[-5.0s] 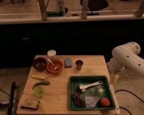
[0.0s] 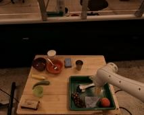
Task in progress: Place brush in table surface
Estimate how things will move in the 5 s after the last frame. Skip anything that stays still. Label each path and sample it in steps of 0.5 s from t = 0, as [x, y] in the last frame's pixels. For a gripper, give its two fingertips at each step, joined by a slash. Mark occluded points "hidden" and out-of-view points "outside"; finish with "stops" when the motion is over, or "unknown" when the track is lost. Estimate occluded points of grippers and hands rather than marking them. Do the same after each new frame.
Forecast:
robot's right gripper: [96, 94]/[90, 79] [95, 95]/[89, 80] [94, 95]/[87, 80] [94, 96]/[87, 81] [94, 96]/[87, 81] [93, 96]/[87, 81] [93, 95]/[87, 81] [93, 95]/[87, 81] [93, 94]/[88, 81] [91, 90]/[89, 85] [91, 87]/[90, 86]

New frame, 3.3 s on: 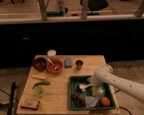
white dish brush with black bristles: [89, 86] [88, 85] [88, 85] [90, 84] [88, 84] [85, 85] [82, 85] [78, 86] [75, 86] [72, 87] [68, 87]
robot's right gripper: [93, 95]/[87, 81] [94, 95]/[88, 80] [92, 92]/[88, 83] [91, 88]/[90, 86] [90, 86]/[89, 85] [87, 84]/[86, 83] [84, 83]/[84, 82] [81, 83]/[80, 82] [76, 83]/[76, 82] [73, 82]/[73, 82] [70, 82]/[70, 82]

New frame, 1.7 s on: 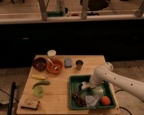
white dish brush with black bristles: [90, 84] [87, 85] [83, 85] [80, 86] [77, 86] [74, 86] [70, 87] [67, 87] [64, 88] [61, 88] [57, 89]
robot's right gripper: [91, 87]/[90, 86] [88, 85]/[88, 84] [86, 84]/[86, 83] [83, 83]/[83, 82] [79, 83]/[79, 82] [75, 83]/[74, 82] [71, 83]/[70, 82] [67, 83]/[66, 82] [64, 84]/[64, 83] [62, 86]/[61, 85] [61, 88]/[61, 87]

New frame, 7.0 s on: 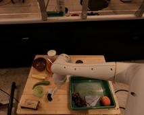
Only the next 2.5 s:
robot's right gripper: [58, 89]/[57, 88] [57, 88]/[56, 88] [57, 89]/[56, 88] [59, 90]/[52, 88] [63, 91]/[48, 87] [63, 90]/[48, 86]

